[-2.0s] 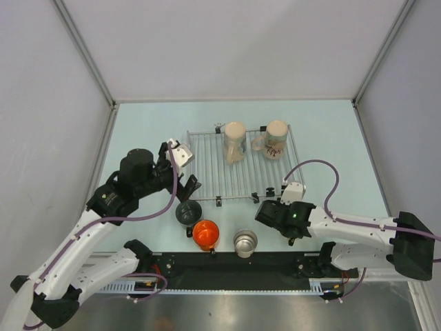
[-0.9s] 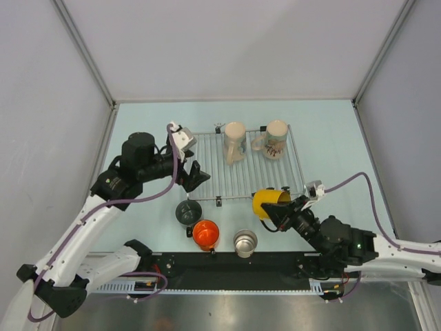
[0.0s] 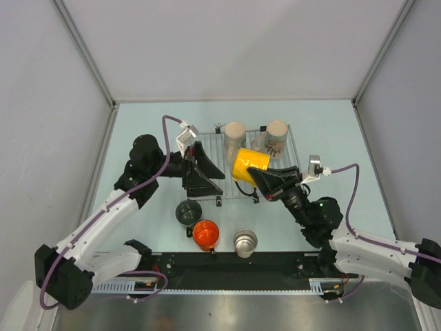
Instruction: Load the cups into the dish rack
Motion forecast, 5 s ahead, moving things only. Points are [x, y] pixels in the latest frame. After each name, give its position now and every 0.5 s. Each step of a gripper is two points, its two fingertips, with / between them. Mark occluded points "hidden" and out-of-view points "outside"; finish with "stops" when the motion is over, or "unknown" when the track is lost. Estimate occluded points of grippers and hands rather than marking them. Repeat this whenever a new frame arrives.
yellow mug: [251, 166] [248, 156] [244, 154] [239, 154] [244, 149] [240, 156] [241, 151] [241, 146] [263, 167] [274, 160] [274, 164]
robot's left gripper: [225, 177]/[223, 190] [232, 178]/[233, 189] [234, 180]/[236, 189] [236, 176]/[238, 183] [239, 171]/[240, 172] [234, 173]/[235, 174] [232, 168]/[233, 169] [233, 155]/[234, 157] [253, 178]/[254, 180] [263, 171]/[265, 172] [264, 173]/[266, 175]
robot's right gripper: [250, 166]/[250, 165] [247, 154]/[247, 154] [247, 150]/[247, 149] [239, 151]/[239, 151] [243, 150]/[243, 149] [233, 162]/[233, 161] [243, 175]/[243, 171] [271, 184]/[273, 178] [268, 176]/[282, 175] [272, 178]/[287, 178] [273, 179]/[287, 177]

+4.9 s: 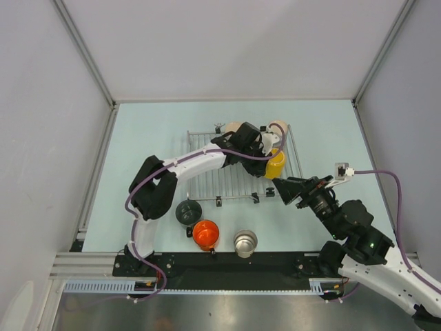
cream steel cup with brown band: [245, 243] [245, 243] [245, 243] [245, 243] [245, 243] [245, 243] [245, 243] [245, 243] [242, 242] [227, 217] [227, 193]
robot's left gripper: [264, 172]/[265, 174] [269, 173]/[271, 175] [260, 180]/[268, 192] [254, 164]/[264, 181] [199, 176]/[210, 197] [189, 181]/[202, 199] [186, 177]/[200, 194] [188, 173]/[202, 189] [187, 170]/[201, 186] [187, 165]/[203, 184] [208, 176]/[210, 193]
robot's right gripper: [274, 178]/[288, 177] [273, 179]/[288, 178] [275, 179]/[289, 178] [269, 179]/[285, 179] [227, 216]/[247, 207] [223, 231]/[242, 221] [227, 235]/[242, 228] [232, 238]/[238, 235] [236, 240]/[236, 240] [234, 213]/[234, 213] [238, 180]/[238, 180]

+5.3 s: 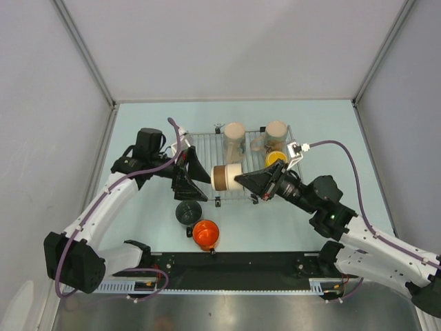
cream steel cup with brown band: [227, 177] [220, 179] [216, 179] [216, 175] [208, 153] [206, 139] stops
robot's left gripper: [212, 182]/[208, 198] [215, 179]/[209, 193] [214, 180]/[210, 189] [212, 173]/[211, 184] [195, 146]/[205, 157] [195, 130]/[206, 141] [192, 140]/[202, 152] [194, 139]/[205, 155] [196, 139]/[208, 156] [177, 129]/[195, 149] [164, 169]/[183, 187]
robot's right gripper: [236, 176]/[236, 176] [224, 179]/[224, 179] [222, 177]/[222, 177] [226, 178]/[227, 178] [241, 183]/[248, 183] [259, 182]/[268, 181] [260, 183]/[269, 182] [260, 183]/[269, 182] [258, 184]/[267, 183] [242, 191]/[254, 188] [188, 201]/[204, 192]

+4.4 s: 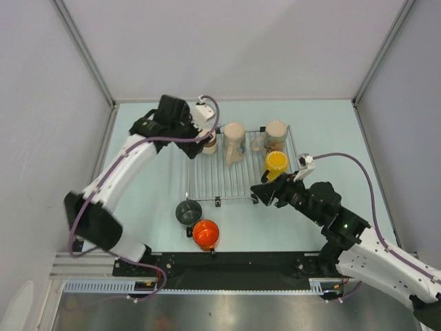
dark grey mug: [188, 213] [188, 213] [188, 213] [187, 213] [184, 212] [185, 212] [187, 211] [187, 211] [187, 211] [200, 203] [216, 193]
robot's left gripper: [186, 132]/[202, 150] [167, 160]/[186, 180] [156, 166]/[178, 182] [148, 165]/[171, 176] [145, 168]/[168, 177] [146, 167]/[168, 175] [131, 140]/[155, 145] [131, 140]/[155, 144] [131, 139]/[155, 144] [131, 141]/[156, 146] [135, 137]/[160, 145]
robot's right gripper: [251, 187]/[262, 185] [194, 197]/[210, 189] [185, 212]/[200, 203] [178, 213]/[192, 205] [175, 212]/[189, 204] [174, 208]/[189, 201] [175, 246]/[188, 233] [163, 236]/[177, 222] [172, 224]/[183, 213] [176, 218]/[177, 217] [199, 199]/[199, 199]

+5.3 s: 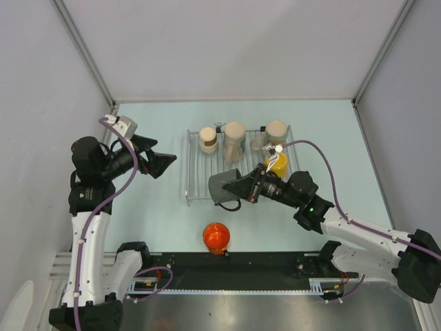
dark grey mug: [225, 187] [224, 182] [222, 177] [224, 172] [229, 159] [227, 157] [222, 160] [221, 153] [217, 148] [213, 147] [212, 151]
robot's left gripper: [158, 141]/[176, 155] [180, 157]/[184, 170] [205, 177]/[202, 190] [211, 179]/[210, 192] [214, 184]/[213, 199] [215, 176]/[215, 191] [216, 164]/[218, 176] [216, 167]/[218, 178] [217, 170]/[219, 176] [216, 171]/[219, 174] [212, 172]/[214, 173]
robot's right gripper: [223, 185]/[224, 185] [226, 178]/[226, 178] [223, 173]/[223, 173] [226, 168]/[226, 168] [228, 158]/[228, 158] [227, 161]/[227, 160] [220, 166]/[220, 165] [223, 154]/[223, 153] [217, 151]/[218, 150] [211, 151]/[212, 150] [209, 160]/[209, 160]

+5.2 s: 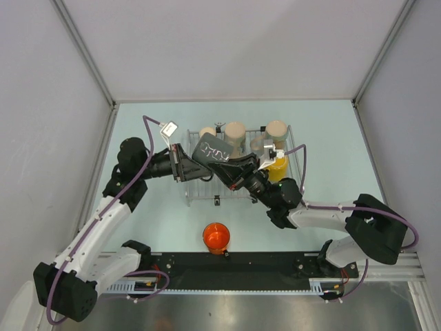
dark grey mug: [212, 152] [208, 150] [208, 149] [209, 152] [209, 149] [215, 145] [230, 162] [236, 166] [244, 167] [247, 169] [247, 169]
robot's left gripper: [212, 172]/[212, 172] [210, 171]/[212, 173] [209, 171]/[210, 171] [210, 175]/[210, 176] [206, 164]/[207, 165] [211, 164]/[213, 166] [220, 175]/[222, 177] [225, 181]/[227, 183] [234, 177]/[236, 179] [232, 177]/[239, 184] [221, 159]/[234, 174]
robot's right gripper: [208, 162]/[208, 162] [203, 160]/[203, 159] [202, 159]/[202, 159] [207, 170]/[208, 168] [217, 189]/[218, 180] [247, 198]/[249, 188] [244, 196]/[252, 189] [250, 190]/[259, 184] [254, 188]/[262, 182] [254, 188]/[263, 182] [245, 192]/[255, 187]

